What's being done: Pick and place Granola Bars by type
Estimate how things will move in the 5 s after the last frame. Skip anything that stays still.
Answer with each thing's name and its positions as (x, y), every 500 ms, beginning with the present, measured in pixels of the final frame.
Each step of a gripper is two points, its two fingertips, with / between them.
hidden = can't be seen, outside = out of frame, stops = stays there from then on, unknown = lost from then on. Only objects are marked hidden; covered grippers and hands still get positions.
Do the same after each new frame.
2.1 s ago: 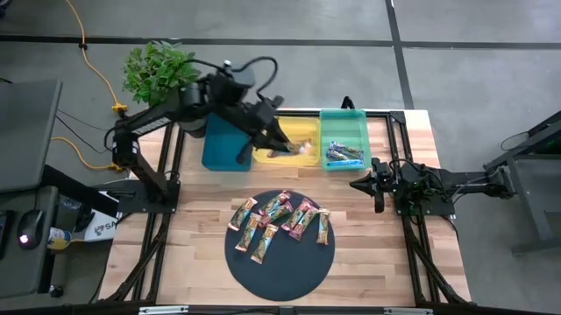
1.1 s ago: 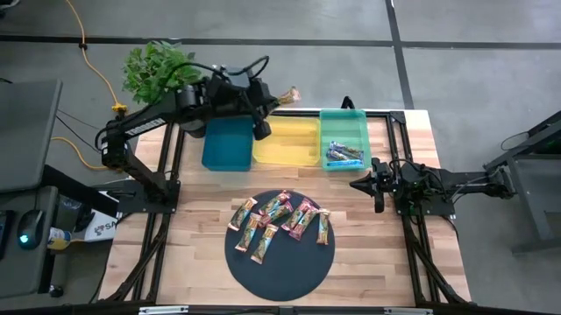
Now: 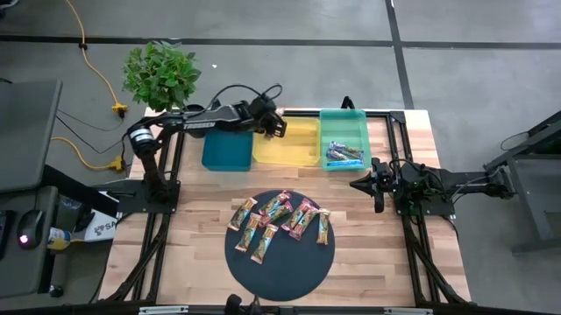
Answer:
orange granola bar: (273, 123) (270, 134) (270, 137) (269, 138) (269, 138) hidden (269, 138) stops
robot's left gripper: (272, 123)/(275, 124) (270, 135)/(272, 136) (269, 135)/(274, 136) (279, 134)/(286, 137) (307, 154)/(308, 160) (303, 188)/(308, 194) (311, 192)/(318, 196) (317, 200)/(324, 204) (320, 216)/(327, 221) (318, 218)/(326, 223) (318, 221)/(326, 227)

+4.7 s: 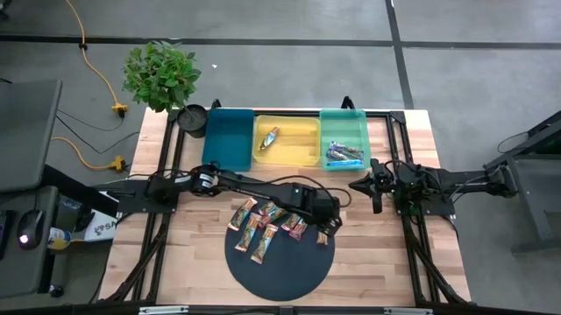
robot's left gripper: (317, 219)/(325, 224) (322, 223)/(329, 229) (332, 226)/(338, 232) (339, 220)/(346, 226) (324, 219)/(332, 225) (321, 222)/(331, 231) (324, 222)/(337, 231) (315, 223)/(329, 230) (317, 219)/(331, 226) (321, 222)/(335, 229) (321, 223)/(334, 229)

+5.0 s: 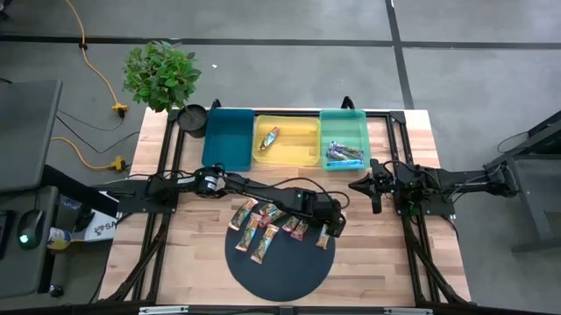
orange granola bar: (326, 231) (329, 233) (329, 233) (328, 234) (329, 236) (330, 229) (330, 212) (330, 194) (323, 154) (312, 99) (303, 89)
robot's left gripper: (321, 223)/(334, 229) (323, 224)/(331, 228) (323, 225)/(331, 229) (325, 227)/(330, 230) (330, 231)/(332, 232) (329, 225)/(331, 227) (330, 207)/(332, 209) (333, 189)/(334, 192) (325, 169)/(324, 172) (321, 93)/(322, 96) (285, 75)/(288, 76)

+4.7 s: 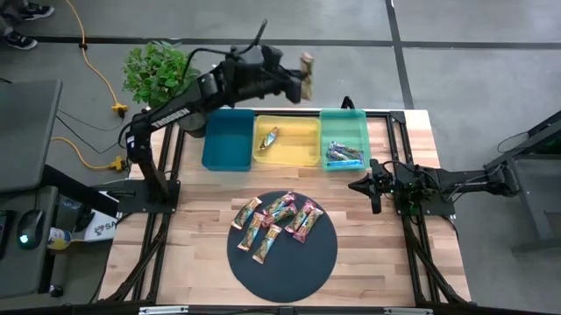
orange granola bar: (307, 77) (301, 96) (296, 116) (290, 135) (286, 143) (285, 145) stops
robot's left gripper: (305, 73)/(307, 74) (284, 91)/(287, 92) (291, 119)/(294, 120) (288, 132)/(290, 132) (283, 139)/(286, 140) (283, 145)/(289, 147) (285, 139)/(295, 143) (290, 122)/(300, 127) (256, 105)/(266, 113) (218, 125)/(230, 134) (233, 181)/(241, 188)

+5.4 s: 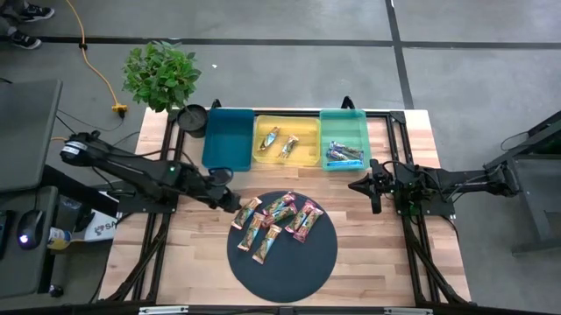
robot's left gripper: (231, 204)/(241, 207) (231, 207)/(241, 213) (242, 201)/(251, 209) (241, 201)/(250, 209) (241, 205)/(249, 214) (243, 205)/(251, 214) (242, 206)/(250, 214) (242, 209)/(250, 217) (244, 211)/(248, 216) stops

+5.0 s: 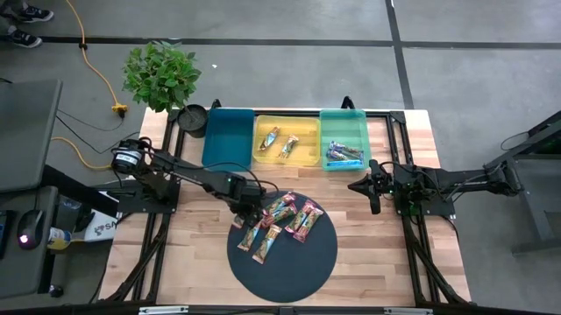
orange granola bar: (246, 212) (249, 193) (252, 174) (251, 166) (250, 158) (254, 155) (274, 128) (286, 90) (286, 76) (281, 80) (282, 85)
robot's left gripper: (244, 210)/(247, 213) (254, 196)/(257, 199) (252, 173)/(254, 176) (258, 167)/(257, 171) (253, 160)/(252, 165) (258, 157)/(256, 162) (276, 127)/(276, 131) (293, 84)/(295, 87) (285, 77)/(289, 79) (277, 85)/(281, 86) (281, 98)/(285, 100)

